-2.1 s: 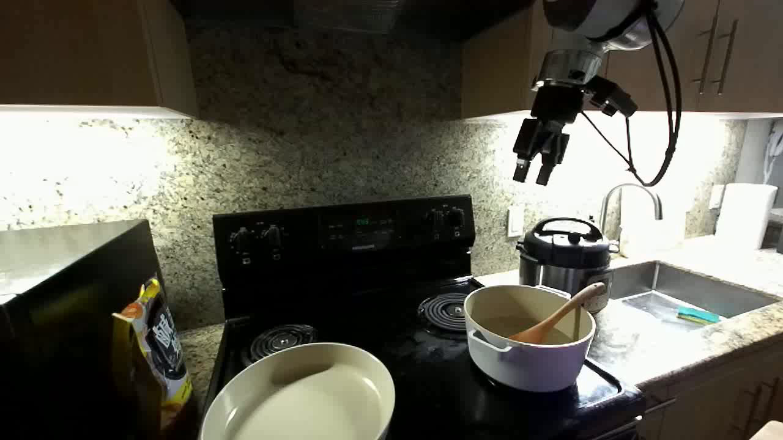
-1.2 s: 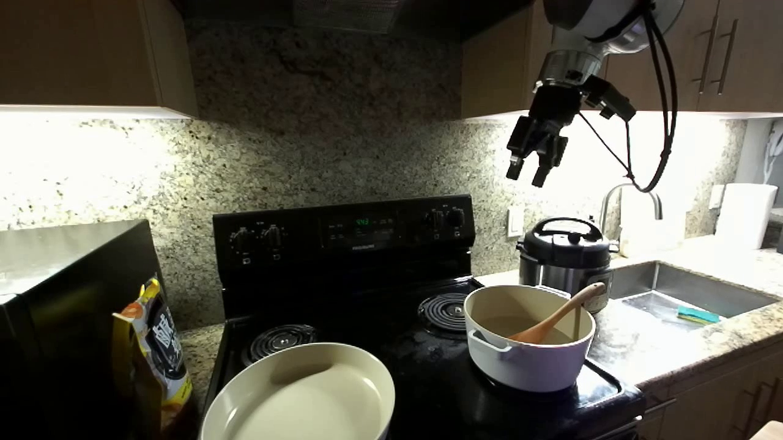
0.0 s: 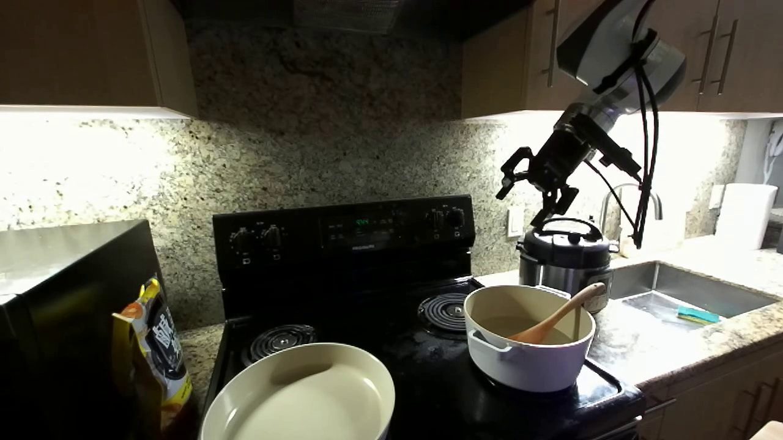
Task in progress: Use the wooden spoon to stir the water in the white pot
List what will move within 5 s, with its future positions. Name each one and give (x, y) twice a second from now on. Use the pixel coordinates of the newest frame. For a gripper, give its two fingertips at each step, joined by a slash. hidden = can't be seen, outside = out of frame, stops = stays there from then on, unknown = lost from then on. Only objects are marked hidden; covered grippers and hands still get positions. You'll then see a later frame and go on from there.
gripper: (533, 227)/(500, 202) (540, 241)/(502, 214) (557, 258)/(519, 232) (574, 267)/(542, 241) (583, 274)/(552, 248) (576, 291)/(548, 270) (609, 322)/(575, 305) (624, 318)/(590, 300) (619, 306)/(589, 289) (606, 302)/(592, 293) (600, 297)/(592, 291)

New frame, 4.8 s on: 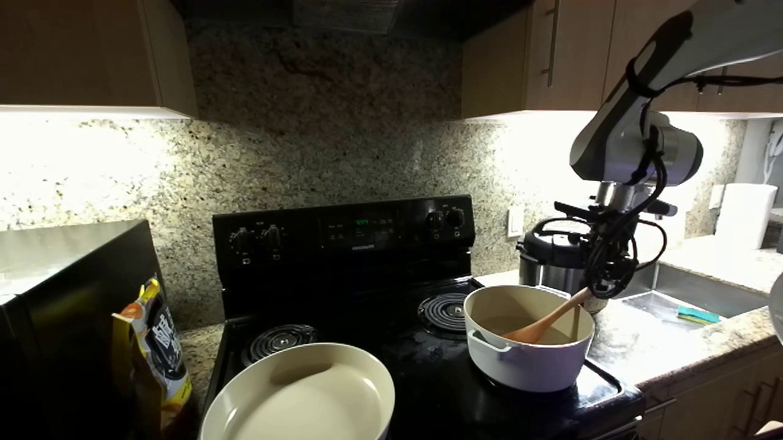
wooden spoon: (549, 319) (548, 319) (555, 312) (561, 307) (543, 303) (536, 301) (546, 304) (555, 308) (542, 306) (531, 300) (552, 303)
gripper: (600, 296)/(592, 291) (601, 296)/(593, 291) (617, 277)/(610, 271) (616, 255)/(608, 251) (586, 249)/(578, 246) (578, 249)/(571, 246) (596, 251)/(589, 248) (603, 256)/(594, 253) (583, 253)/(573, 250) (572, 244)/(563, 241) (595, 251)/(585, 248)

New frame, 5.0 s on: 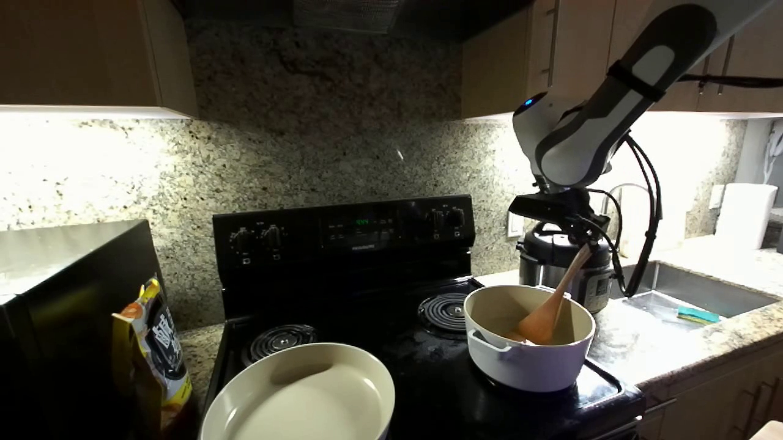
wooden spoon: (552, 303) (557, 311) (539, 306) (533, 301) (549, 307) (541, 313) (521, 304) (537, 307) (541, 312) (533, 311) (520, 304)
gripper: (595, 251)/(585, 248) (594, 262)/(583, 260) (571, 252)/(560, 249) (573, 245)/(563, 242) (600, 260)/(590, 257) (581, 267)/(571, 264) (559, 254)/(549, 251) (577, 259)/(568, 256) (599, 273)/(589, 271) (569, 265)/(559, 262) (561, 254)/(552, 251)

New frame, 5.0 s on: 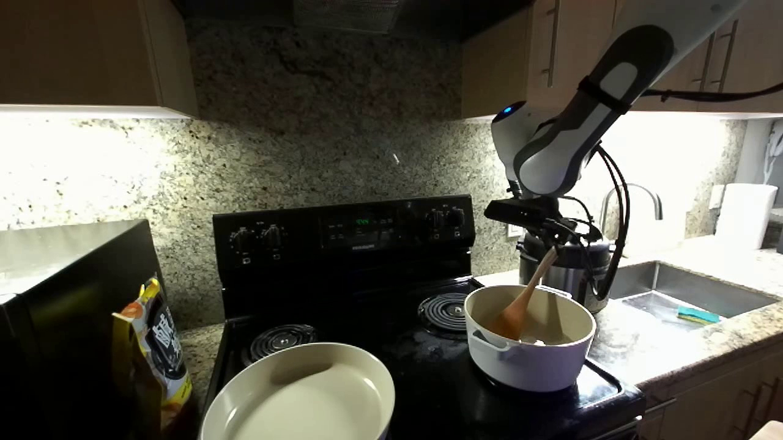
wooden spoon: (520, 304) (537, 307) (538, 306) (537, 305) (536, 305) (532, 305) stops
gripper: (561, 254)/(552, 251) (579, 259)/(570, 256) (578, 262)/(567, 260) (558, 247)/(548, 246) (580, 250)/(570, 249) (585, 262)/(575, 260) (564, 263)/(554, 261) (563, 261)/(554, 258) (578, 263)/(568, 260) (578, 271)/(569, 269) (562, 266)/(552, 264)

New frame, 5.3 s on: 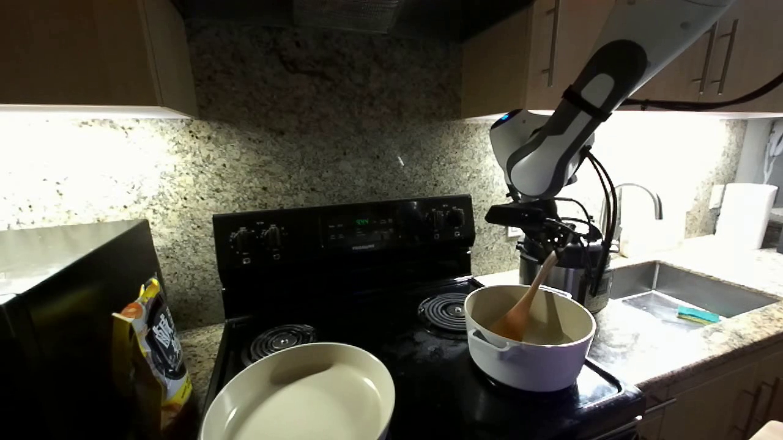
wooden spoon: (522, 306) (544, 307) (548, 312) (532, 307) (533, 307) (535, 308) (537, 308) (536, 310) (538, 314) stops
gripper: (561, 258)/(552, 256) (582, 256)/(573, 254) (583, 260)/(573, 259) (561, 255)/(551, 254) (570, 256)/(561, 254) (589, 261)/(580, 259) (581, 257)/(572, 255) (578, 257)/(567, 254) (584, 257)/(558, 251) (577, 259)/(545, 249) (578, 263)/(545, 247)

